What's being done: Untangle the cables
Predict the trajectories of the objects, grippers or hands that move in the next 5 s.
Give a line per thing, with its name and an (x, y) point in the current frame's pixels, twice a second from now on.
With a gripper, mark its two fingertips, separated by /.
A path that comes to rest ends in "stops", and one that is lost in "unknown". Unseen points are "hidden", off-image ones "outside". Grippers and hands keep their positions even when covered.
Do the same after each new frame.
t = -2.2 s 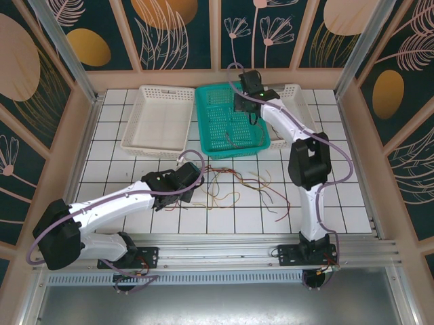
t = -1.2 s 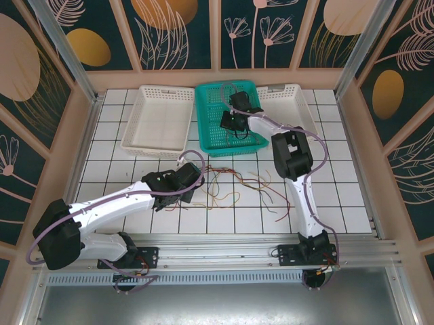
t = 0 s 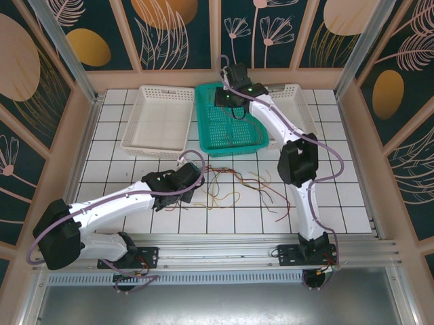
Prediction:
yellow cable: (218, 194) (218, 194) (218, 194) (218, 194) (218, 194) (218, 194) (218, 194) (219, 192) (220, 191) (224, 189) (232, 180)
red cable: (207, 179) (207, 179) (207, 179) (207, 179) (207, 179) (207, 179) (209, 177) (212, 173) (214, 172) (212, 171) (204, 166)
black cable: (209, 179) (209, 179) (209, 179) (209, 179) (209, 179) (209, 179) (211, 177) (214, 174) (216, 173) (214, 172) (207, 168)
black cable: (252, 188) (252, 188) (252, 188) (252, 188) (252, 188) (252, 188) (253, 188) (254, 188) (255, 188) (254, 187) (259, 178)
robot's left gripper: (183, 185)/(183, 185) (183, 185)/(183, 185) (183, 185)/(183, 185) (183, 185)/(183, 185) (183, 185)/(183, 185) (183, 185)/(183, 185) (189, 181)/(189, 181) (196, 177)/(197, 177) (201, 178)/(201, 178) (198, 177)/(199, 177) (177, 171)/(177, 171)
robot's right gripper: (218, 99)/(218, 99) (217, 126)/(217, 126) (216, 122)/(219, 122) (219, 112)/(231, 111) (212, 99)/(228, 94) (205, 86)/(223, 81) (223, 138)/(238, 134) (226, 181)/(237, 177) (224, 177)/(233, 176) (233, 175)/(233, 175) (266, 165)/(266, 165)

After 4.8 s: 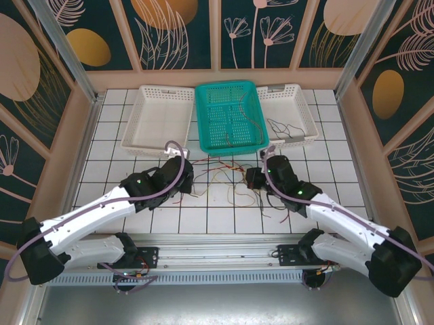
yellow cable: (229, 186) (237, 171) (227, 164) (195, 165) (177, 166) (183, 177) (202, 186) (224, 200) (227, 205) stops
red cable: (210, 169) (196, 162) (184, 152) (168, 145) (159, 141) (155, 141) (176, 149) (204, 160) (215, 165) stops
black cable: (212, 171) (199, 164) (187, 157) (172, 149) (165, 145) (163, 145) (182, 154) (209, 163) (220, 165) stops
red cable: (256, 183) (250, 175) (246, 166) (232, 150) (224, 148) (222, 152) (238, 166) (255, 176) stops
yellow cable: (245, 175) (244, 170) (240, 164) (220, 152) (210, 150) (209, 153) (225, 164) (242, 174) (247, 177) stops
black cable: (253, 185) (269, 167) (281, 164) (279, 159) (280, 159) (282, 162) (283, 170) (287, 176) (295, 176) stops
robot's left gripper: (186, 173)/(186, 173) (165, 167)/(166, 167) (147, 158)/(147, 158) (129, 153)/(130, 152) (113, 147)/(114, 147) (104, 144)/(105, 144) (148, 155)/(148, 155) (191, 162)/(191, 162) (200, 164)/(200, 164) stops
robot's right gripper: (247, 172)/(247, 172) (290, 157)/(290, 157) (318, 157)/(318, 157) (327, 159)/(327, 159) (336, 162)/(336, 162) (342, 166)/(342, 166) (328, 163)/(328, 163) (263, 161)/(274, 163) (228, 176)/(239, 173) (225, 176)/(236, 172) (221, 186)/(231, 182)

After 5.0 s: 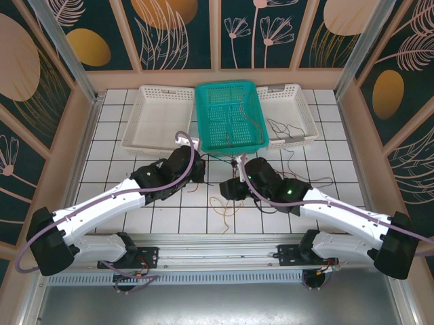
yellow cable: (227, 208) (229, 205) (231, 202) (244, 195) (274, 184) (304, 172) (277, 148) (235, 108) (178, 103) (168, 111) (164, 118)
red cable: (216, 165) (213, 164) (211, 163) (203, 161) (186, 157) (170, 153) (183, 159) (194, 166) (199, 170) (201, 172) (203, 173)
black cable: (220, 167) (218, 166) (216, 166) (208, 164) (192, 162) (176, 159) (186, 163) (192, 167) (197, 169) stops
red cable: (258, 177) (256, 177) (255, 177) (244, 176) (221, 174) (197, 171) (200, 173) (202, 176) (204, 178) stops
yellow cable: (247, 178) (246, 179) (245, 180) (240, 181) (229, 184) (218, 187) (220, 188) (222, 191) (224, 192) (225, 194) (227, 195)
black cable: (296, 175) (296, 175) (295, 175) (287, 175) (267, 173) (248, 172) stops
robot's left gripper: (201, 162)/(201, 162) (198, 162)/(198, 162) (197, 162)/(197, 162) (179, 164)/(180, 164) (141, 155)/(141, 155) (138, 152)/(138, 152) (160, 160)/(161, 160) (172, 169)/(172, 169) (180, 172)/(180, 172) stops
robot's right gripper: (221, 186)/(231, 182) (228, 187)/(239, 183) (229, 187)/(235, 185) (279, 156)/(279, 156) (321, 152)/(321, 152) (322, 152)/(322, 152) (310, 120)/(310, 120) (246, 79)/(246, 79) (189, 55)/(189, 55) (169, 69)/(169, 69) (165, 94)/(165, 94)

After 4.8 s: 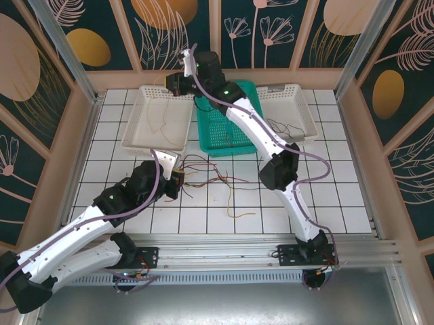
yellow cable: (161, 116) (168, 121) (173, 127) stops
red cable: (203, 173) (203, 173) (203, 173) (203, 173) (207, 178) (213, 182) (212, 192) (219, 176) (221, 163) (217, 160) (215, 163)
black cable: (199, 170) (199, 170) (199, 170) (200, 170) (203, 171) (207, 174) (208, 175) (216, 169) (222, 160) (221, 153) (218, 154)
red cable: (207, 179) (207, 179) (207, 179) (207, 179) (210, 181) (214, 183) (218, 184) stops
yellow cable: (227, 195) (227, 195) (227, 195) (227, 195) (227, 196) (229, 198) (231, 202) stops
robot's left gripper: (182, 173)/(183, 173) (182, 173)/(183, 173) (183, 173)/(183, 173) (184, 174)/(184, 174) (188, 178)/(188, 178) (195, 182)/(196, 182) (199, 184)/(199, 184) (191, 174)/(205, 182) (197, 171)/(213, 177) (219, 175)/(232, 182) (226, 168)/(234, 173)
robot's right gripper: (165, 81)/(165, 81) (168, 100)/(168, 100) (165, 105)/(176, 104) (176, 78)/(194, 74) (215, 154)/(230, 145) (217, 184)/(228, 173) (219, 177)/(220, 177) (225, 169)/(225, 169) (238, 154)/(238, 154) (236, 153)/(236, 153) (229, 160)/(229, 160)

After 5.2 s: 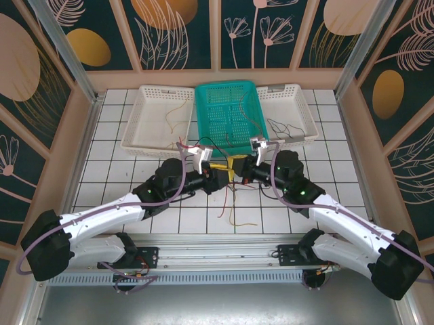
red cable: (214, 164) (214, 163) (214, 163) (233, 146) (252, 129) (239, 116) (233, 118) (230, 121) stops
black cable: (217, 155) (217, 154) (217, 154) (212, 154) (206, 153) (185, 162) (181, 165) (182, 165) (183, 166) (181, 165) (175, 162)
red cable: (220, 184) (220, 184) (220, 184) (218, 185) (216, 185) (214, 185) stops
robot's left gripper: (228, 168)/(233, 171) (228, 168)/(232, 170) (230, 169)/(231, 169) (224, 167)/(224, 167) (200, 167)/(201, 167) (186, 166)/(186, 166) (185, 166)/(186, 166) (186, 167)/(187, 167) (186, 167)/(187, 167) (186, 166)/(186, 166) (172, 158)/(173, 158)
robot's right gripper: (229, 159)/(229, 159) (230, 158)/(230, 158) (230, 158)/(230, 158) (240, 151)/(240, 151) (275, 128)/(275, 128) (260, 110)/(260, 110) (245, 110)/(245, 110) (239, 110)/(239, 110) (238, 106)/(241, 107) (237, 98)/(250, 99) (225, 176)/(237, 173)

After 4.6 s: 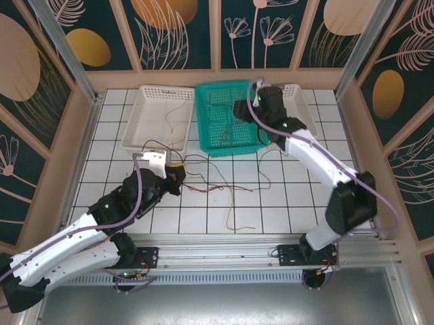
black cable: (181, 165) (173, 162) (165, 158) (153, 155) (137, 153) (121, 150) (147, 134) (172, 118) (221, 103) (267, 91) (278, 96)
red cable: (214, 186) (210, 185) (207, 184) (211, 180) (226, 172) (241, 163) (237, 170) (233, 177) (230, 180) (227, 183) (227, 184)
yellow cable: (227, 203) (223, 203) (219, 203) (224, 199) (244, 189) (264, 180) (261, 183) (259, 186) (255, 189) (252, 191) (252, 192)
robot's left gripper: (184, 165)/(184, 165) (171, 157)/(172, 157) (168, 153)/(168, 153) (160, 152)/(160, 152) (145, 152)/(145, 152) (113, 147)/(113, 147) (104, 138)/(104, 138) (167, 116)/(168, 116) (231, 71)/(231, 71) (269, 51)/(270, 51) (282, 57)/(282, 58)
robot's right gripper: (237, 105)/(251, 106) (223, 188)/(236, 185) (220, 204)/(232, 201) (224, 202)/(224, 202) (270, 174)/(270, 174) (282, 176)/(282, 176) (286, 183)/(286, 183) (281, 185)/(281, 185) (274, 189)/(274, 189) (272, 192)/(272, 192) (272, 194)/(272, 194)

